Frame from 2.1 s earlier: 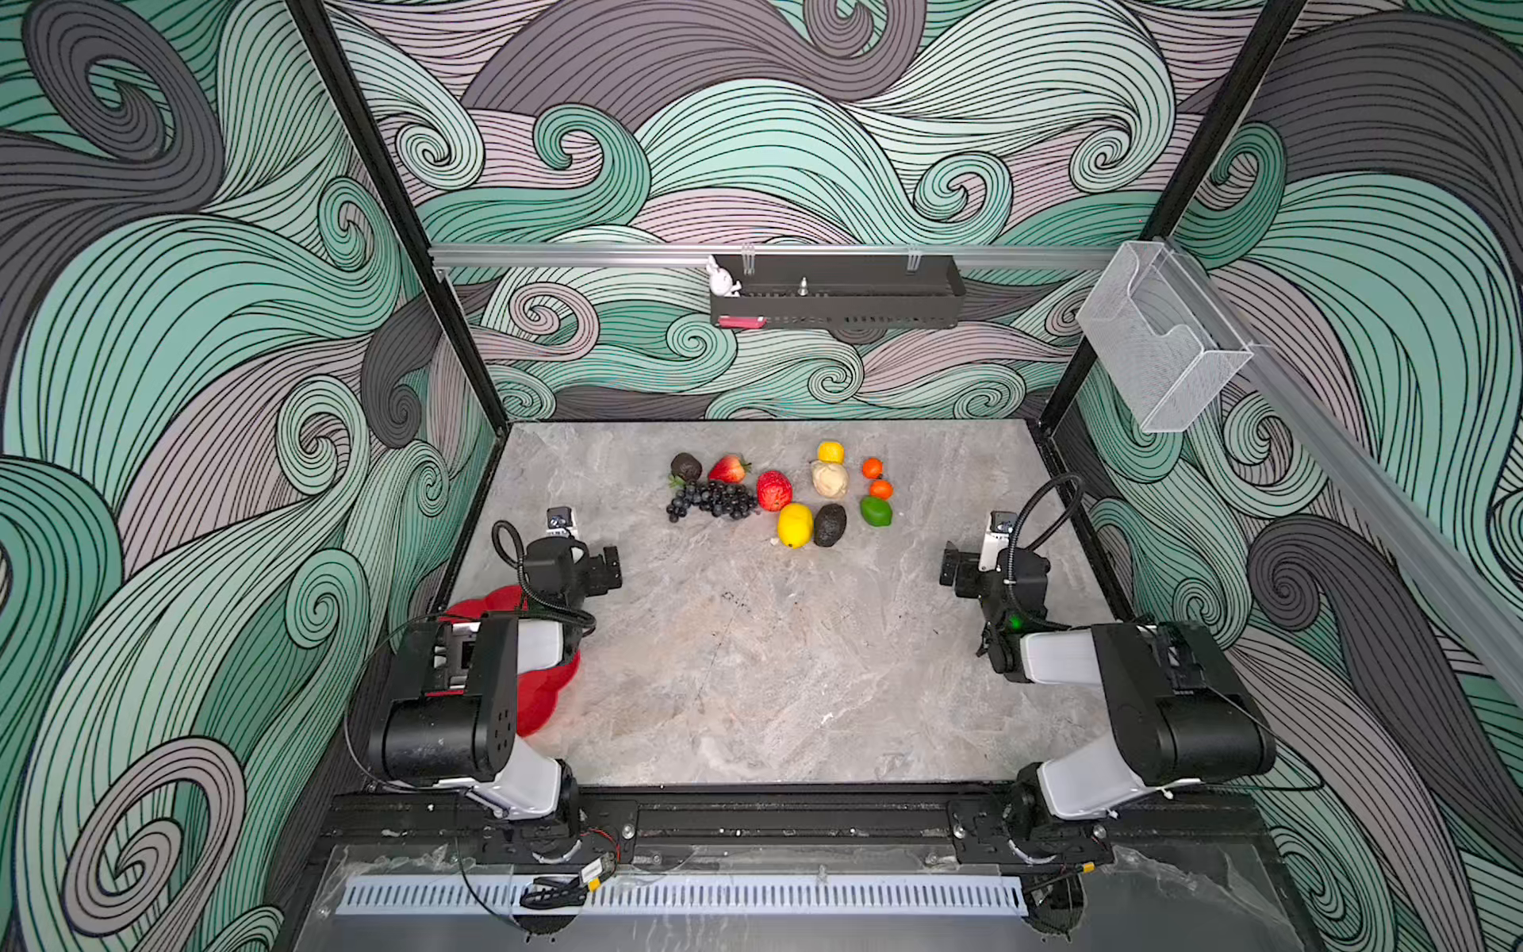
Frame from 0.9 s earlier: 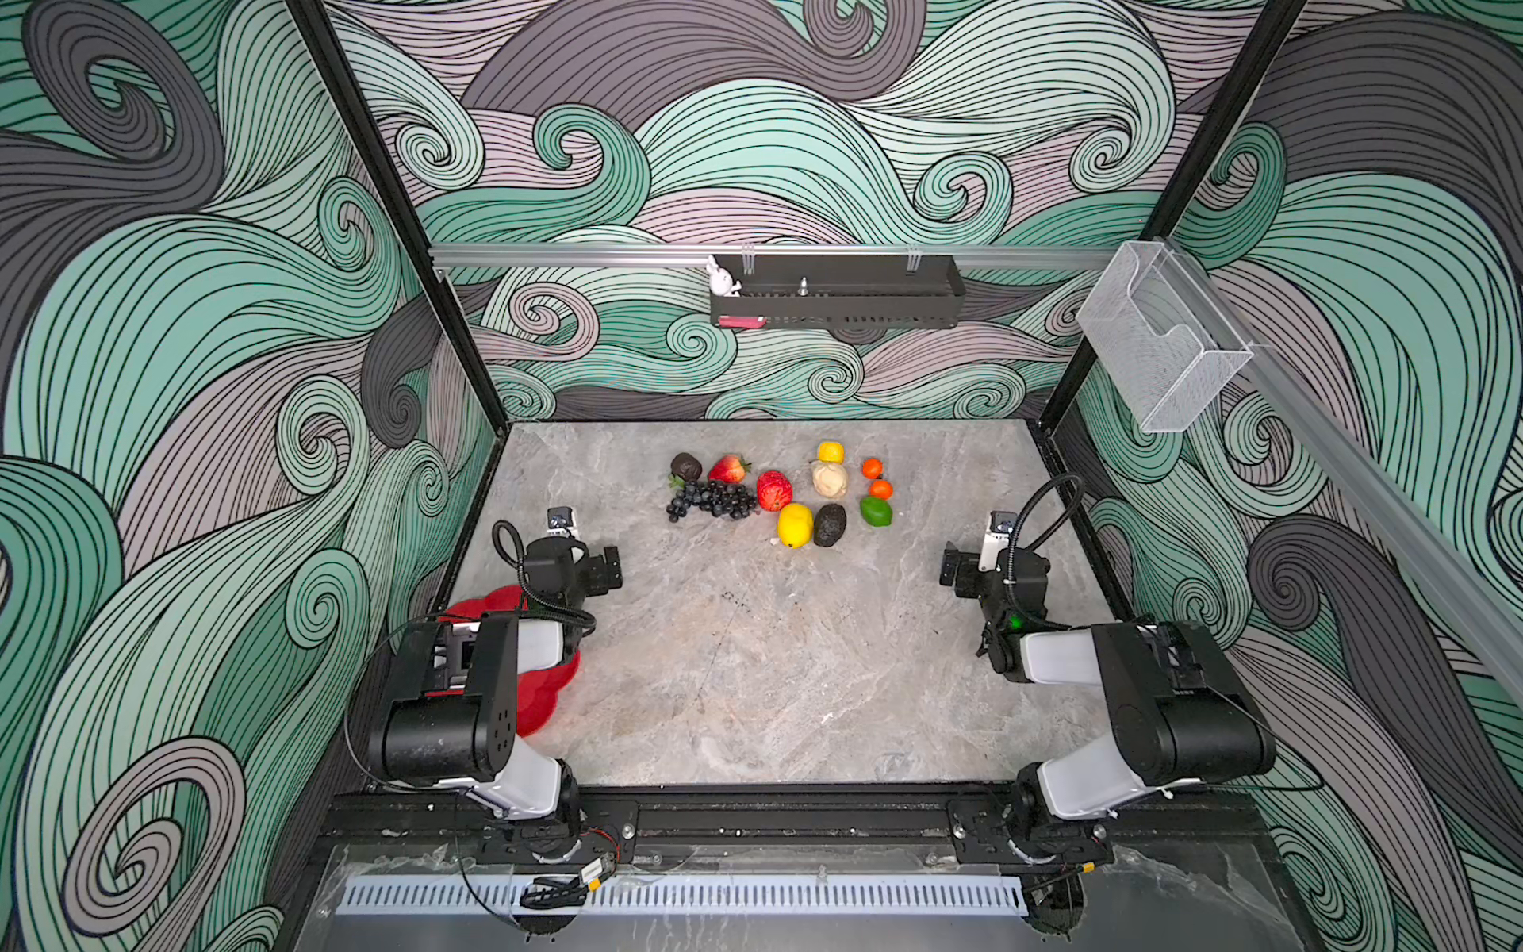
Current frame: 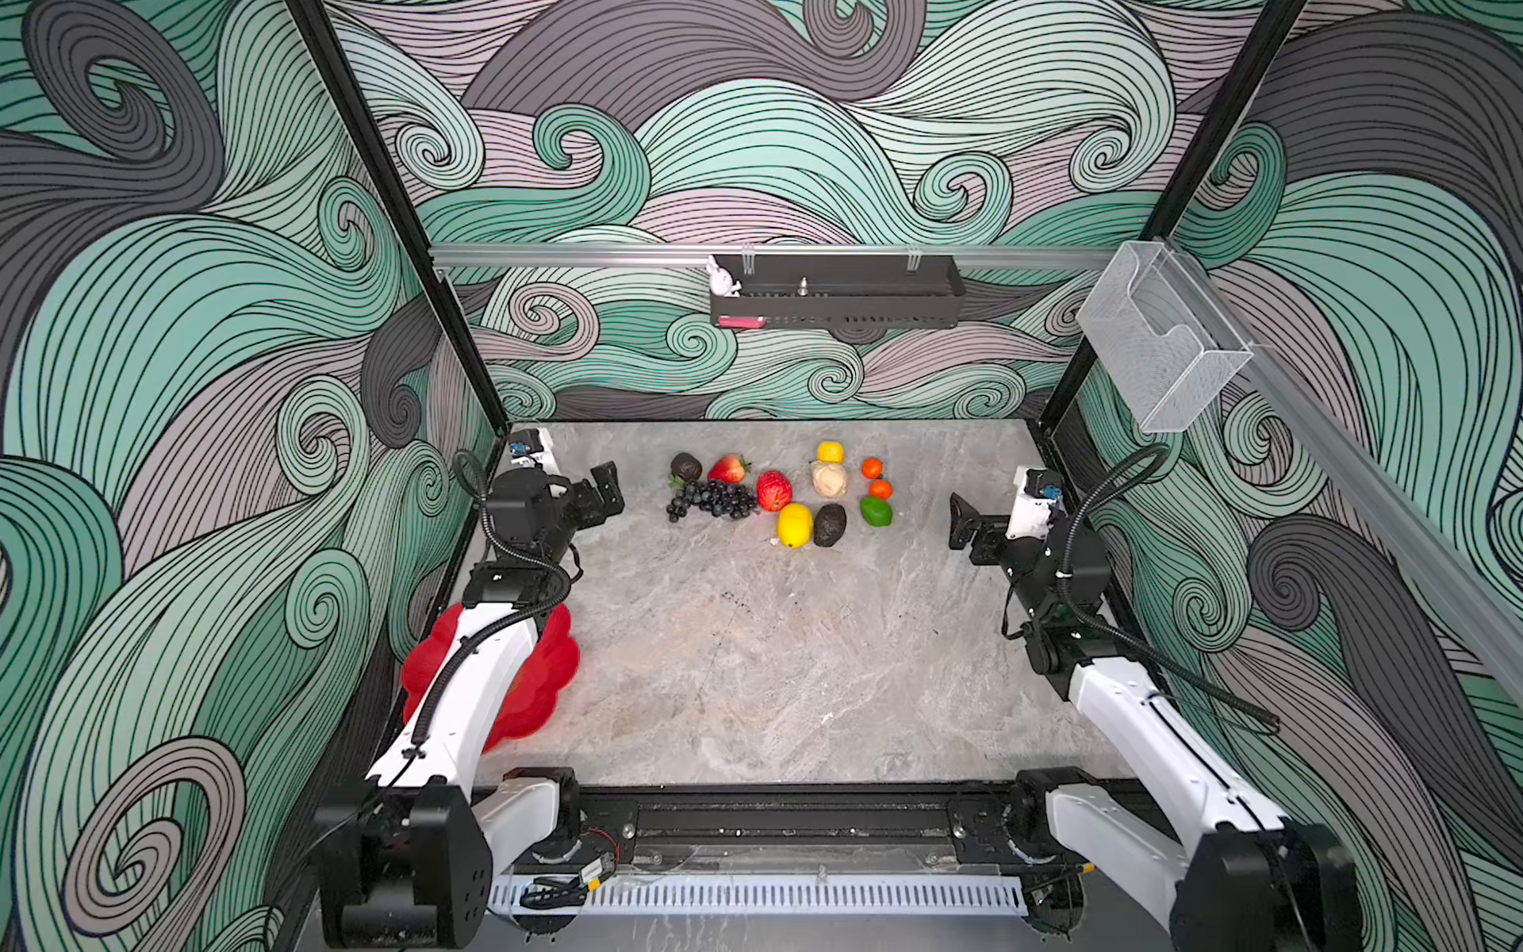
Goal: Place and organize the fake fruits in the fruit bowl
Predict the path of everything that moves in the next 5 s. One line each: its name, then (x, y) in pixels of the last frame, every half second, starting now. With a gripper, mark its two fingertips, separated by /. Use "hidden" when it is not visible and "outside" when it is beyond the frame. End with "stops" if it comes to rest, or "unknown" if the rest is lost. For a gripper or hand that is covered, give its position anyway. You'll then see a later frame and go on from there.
red flower-shaped bowl: (490, 666) (490, 666) (490, 666) (490, 666) (511, 665) (564, 662) (616, 657) (647, 654) (647, 654) (671, 650) (720, 642)
robot's left gripper: (554, 483)/(611, 467) (529, 585)/(584, 545) (534, 644)/(591, 609) (544, 656)/(599, 621) (577, 656)/(629, 620) (651, 654)/(707, 628) (767, 629)/(826, 616) (594, 597)/(652, 565) (545, 663)/(584, 609) (590, 654)/(627, 605) (656, 650)/(700, 612)
robot's right gripper: (953, 497)/(1015, 496) (933, 547)/(974, 563) (905, 586)/(943, 609) (891, 598)/(929, 622) (902, 593)/(949, 615) (929, 585)/(983, 609) (946, 592)/(1003, 620) (932, 594)/(985, 620) (923, 599)/(976, 622) (917, 601)/(969, 624) (882, 598)/(926, 622)

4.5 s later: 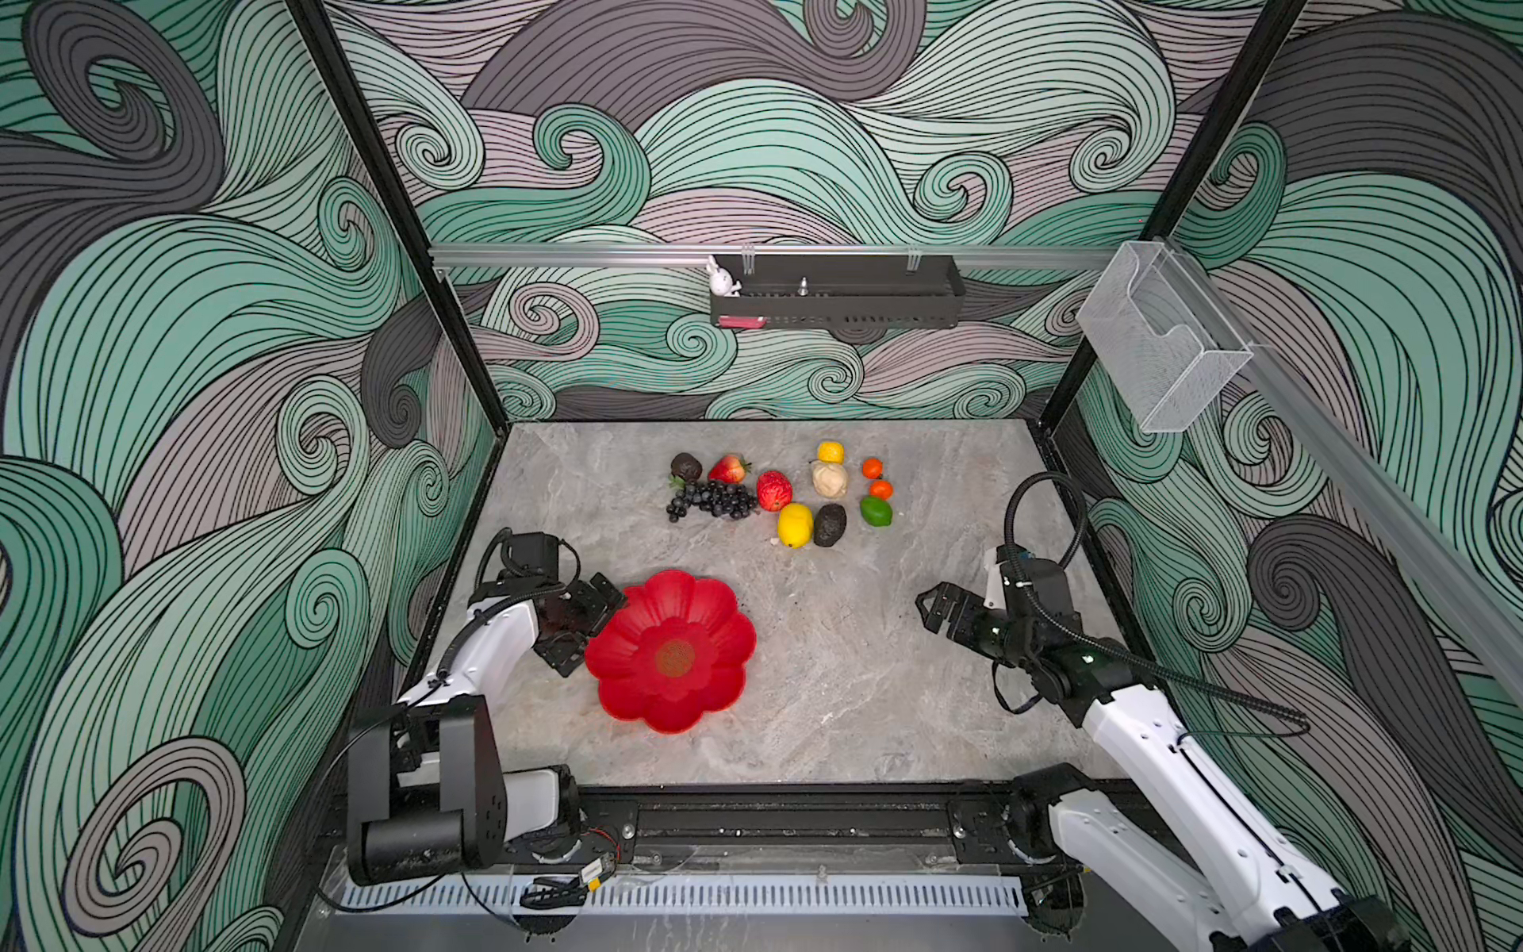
red flower-shaped bowl: (671, 650) (720, 642) (768, 633) (797, 628) stops
robot's left gripper: (590, 654)/(627, 605) (656, 650)/(700, 612) (711, 626)/(759, 597) (701, 626)/(754, 603) (633, 618)/(693, 600) (624, 621)/(680, 608) (615, 625)/(671, 611) (614, 628)/(669, 613) (615, 630)/(671, 615) (616, 634)/(673, 618) (614, 623)/(670, 603)
robot's right gripper: (917, 601)/(969, 624) (882, 598)/(926, 622) (864, 612)/(908, 635) (870, 605)/(918, 625) (899, 605)/(952, 618) (873, 563)/(927, 574) (834, 493)/(881, 497) (823, 480)/(864, 477) (817, 484)/(850, 481) stops

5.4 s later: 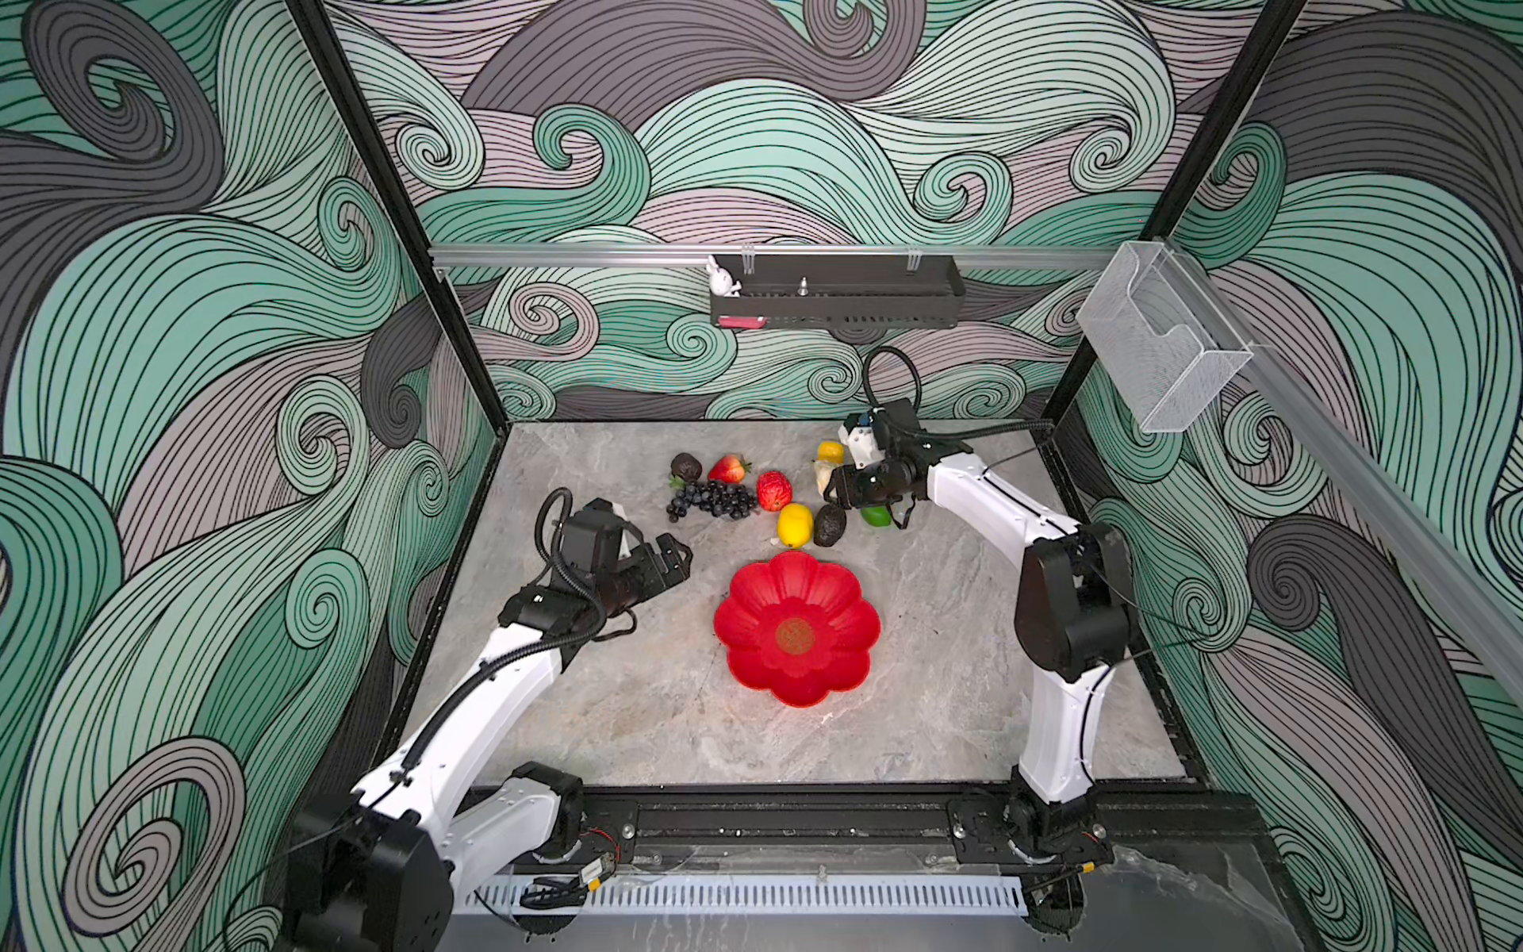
beige pear: (830, 481) (771, 526) (762, 551) (754, 576) (756, 587) (762, 596) (772, 600) (798, 593) stops
robot's left gripper: (642, 580)/(689, 553) (710, 553)/(750, 523) (726, 572)/(755, 544) (735, 581)/(759, 558) (739, 582)/(759, 562) (727, 573)/(751, 559) (752, 590)/(782, 588) (778, 578)/(807, 584) (784, 578)/(813, 586) (780, 586)/(812, 595) (766, 589)/(816, 600)
robot's right gripper: (825, 496)/(850, 493) (769, 548)/(792, 540) (751, 593)/(772, 582) (744, 598)/(765, 588) (744, 602)/(768, 591) (774, 607)/(819, 586) (871, 608)/(932, 598) (888, 598)/(951, 592) stops

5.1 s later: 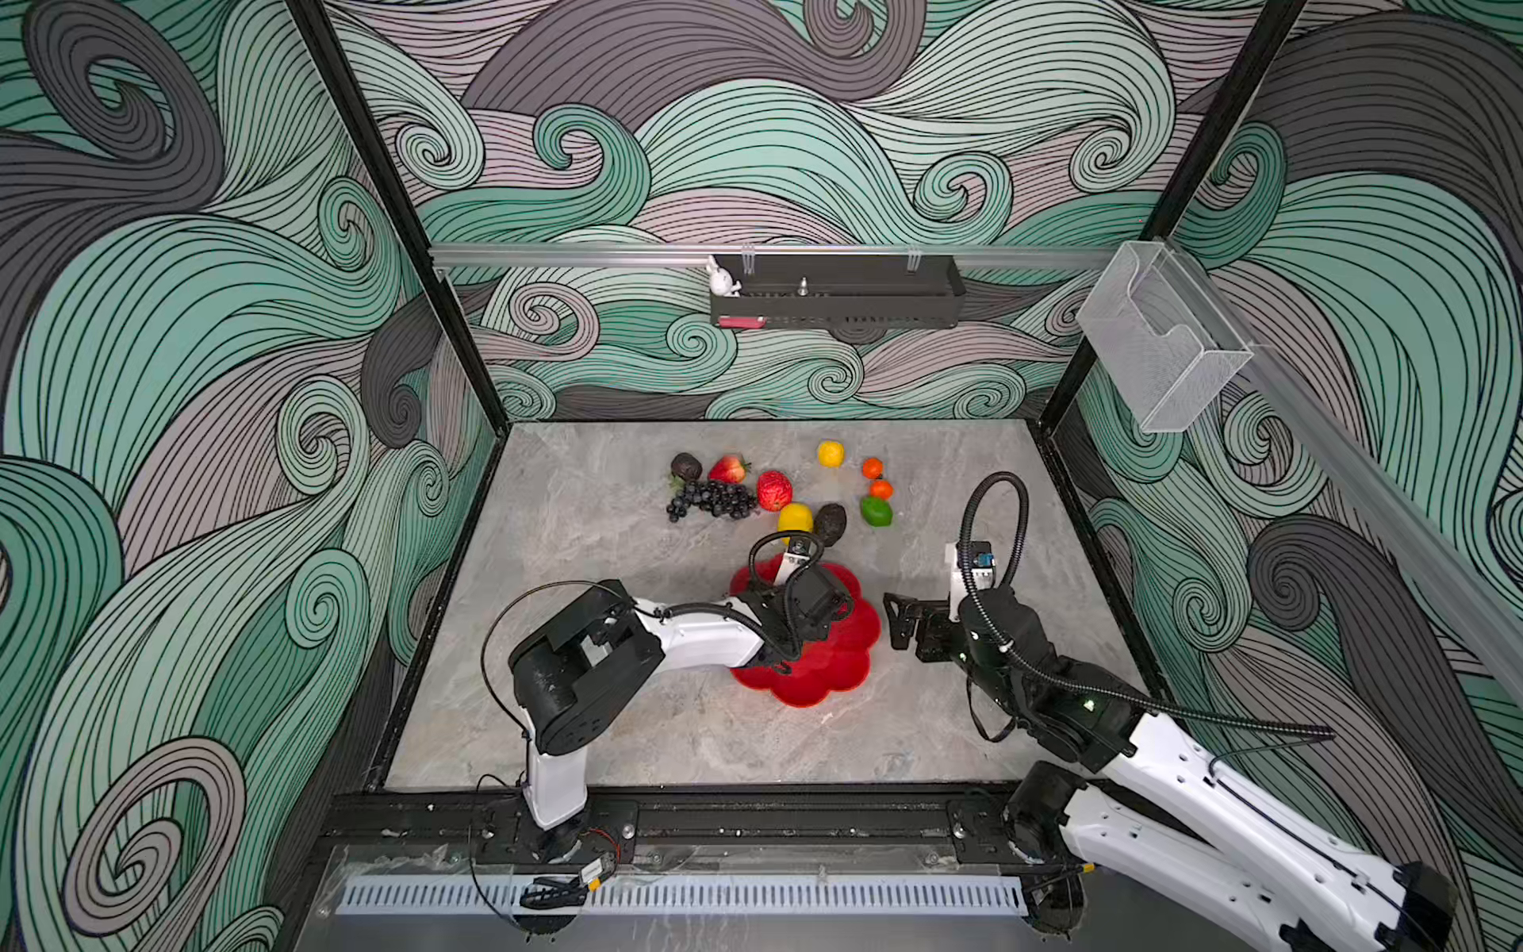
red apple: (773, 490) (773, 490) (773, 490) (773, 490) (773, 490) (773, 490) (773, 490) (773, 490) (773, 480) (788, 494) (802, 543)
robot's left gripper: (764, 590)/(816, 601) (763, 587)/(821, 599) (756, 588)/(814, 601) (647, 591)/(712, 598) (637, 613)/(699, 622) (633, 614)/(694, 621) (632, 613)/(692, 619) (632, 613)/(692, 619) (631, 614)/(691, 619) (633, 616)/(691, 619) (684, 591)/(734, 584)
robot's right gripper: (886, 597)/(947, 596) (883, 596)/(944, 596) (890, 581)/(952, 583) (835, 550)/(890, 546) (780, 499)/(829, 494) (757, 492)/(802, 485) (755, 487)/(793, 481) (760, 493)/(790, 488) (759, 485)/(787, 481) (772, 494)/(801, 489) (795, 569)/(822, 555)

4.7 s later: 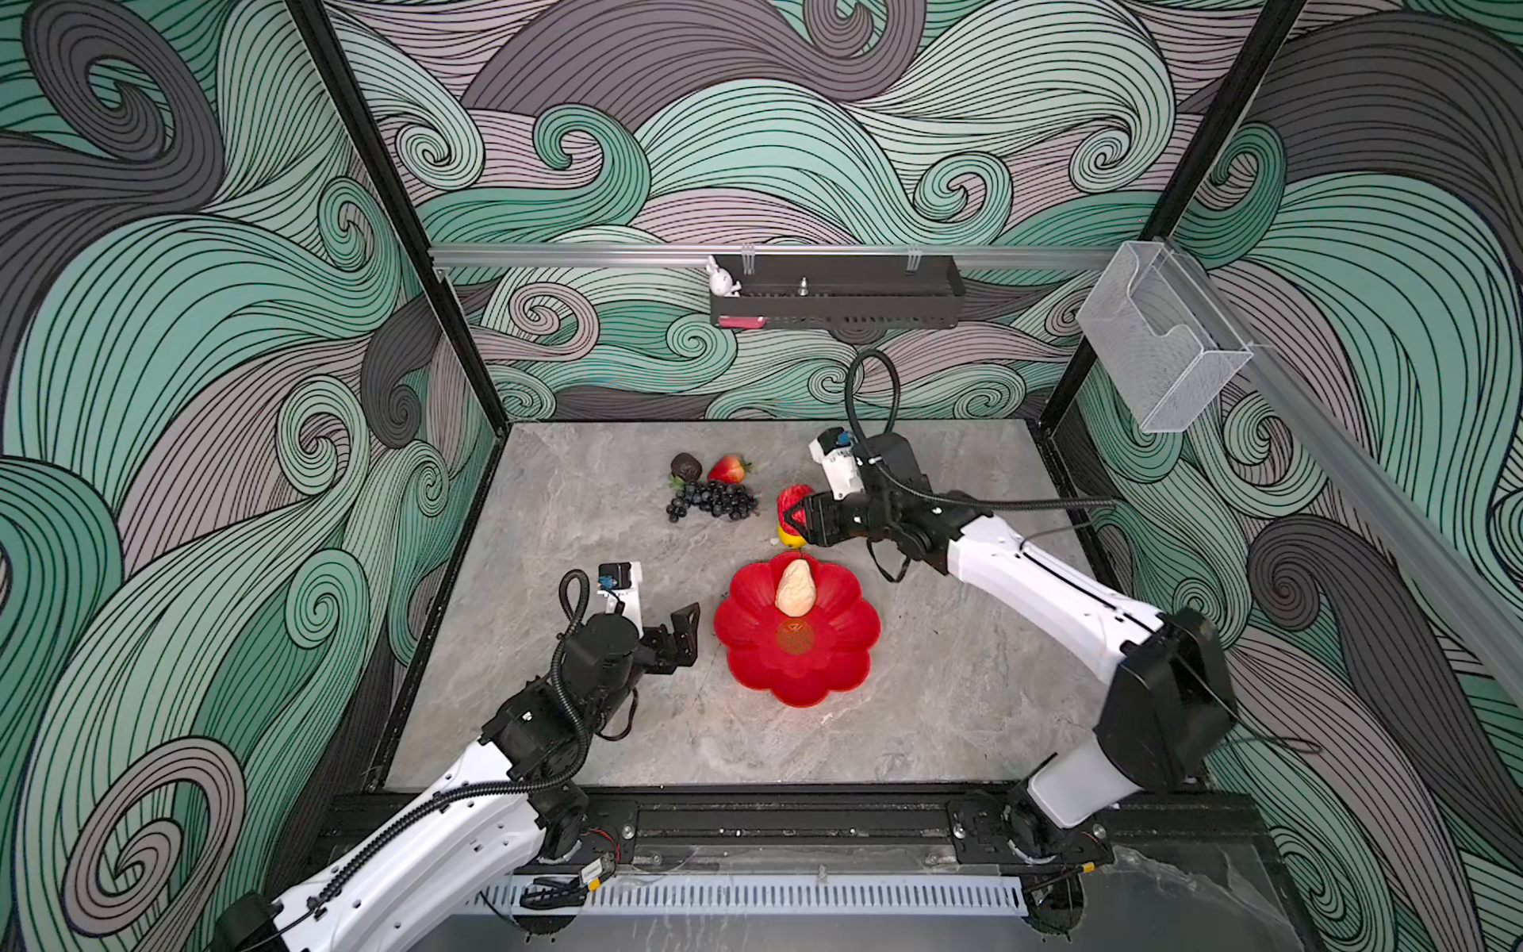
red apple: (797, 507) (806, 568) (808, 590) (807, 593) (807, 593) (776, 585) (769, 600) (769, 617) stops
robot's left gripper: (640, 608)/(697, 608) (718, 582)/(764, 572) (769, 591)/(811, 577) (789, 596)/(821, 585) (794, 594)/(821, 585) (768, 582)/(799, 576) (762, 603)/(798, 605) (754, 611)/(791, 612) (751, 615)/(787, 615) stops
robot's right gripper: (786, 516)/(815, 508) (798, 596)/(824, 579) (792, 615)/(816, 593) (791, 611)/(815, 587) (792, 612)/(819, 585) (823, 617)/(872, 584) (849, 628)/(902, 605) stops

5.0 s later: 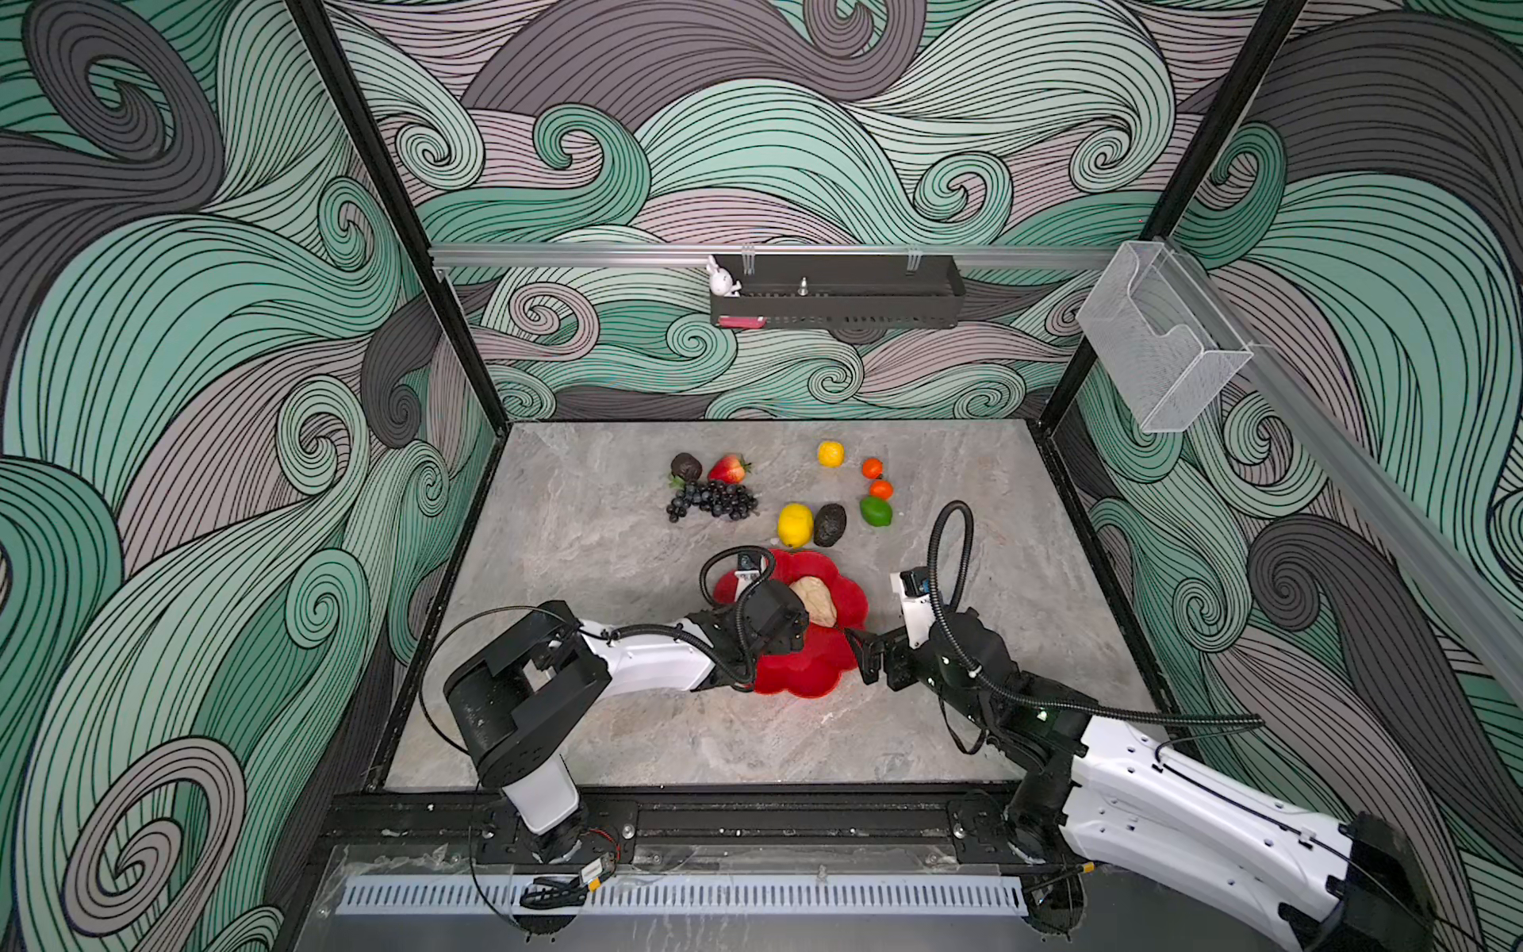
beige pear: (814, 600) (814, 604) (814, 607) (813, 607) (810, 600) (807, 589) (808, 582) (819, 581) (823, 585) (823, 600) (821, 633)
robot's left gripper: (743, 617)/(794, 615) (762, 585)/(819, 593) (779, 595)/(834, 598) (788, 603)/(836, 602) (792, 605)/(827, 603) (784, 581)/(819, 568) (792, 596)/(819, 570) (805, 600)/(831, 573) (805, 596)/(831, 567) (766, 579)/(805, 542) (645, 582)/(698, 555)
robot's right gripper: (846, 631)/(900, 610) (848, 629)/(903, 608) (856, 630)/(912, 611) (856, 628)/(912, 612) (856, 629)/(911, 613) (851, 616)/(900, 602) (815, 609)/(855, 588) (802, 591)/(837, 576) (800, 579)/(822, 570) (808, 595)/(832, 587) (810, 641)/(838, 628)

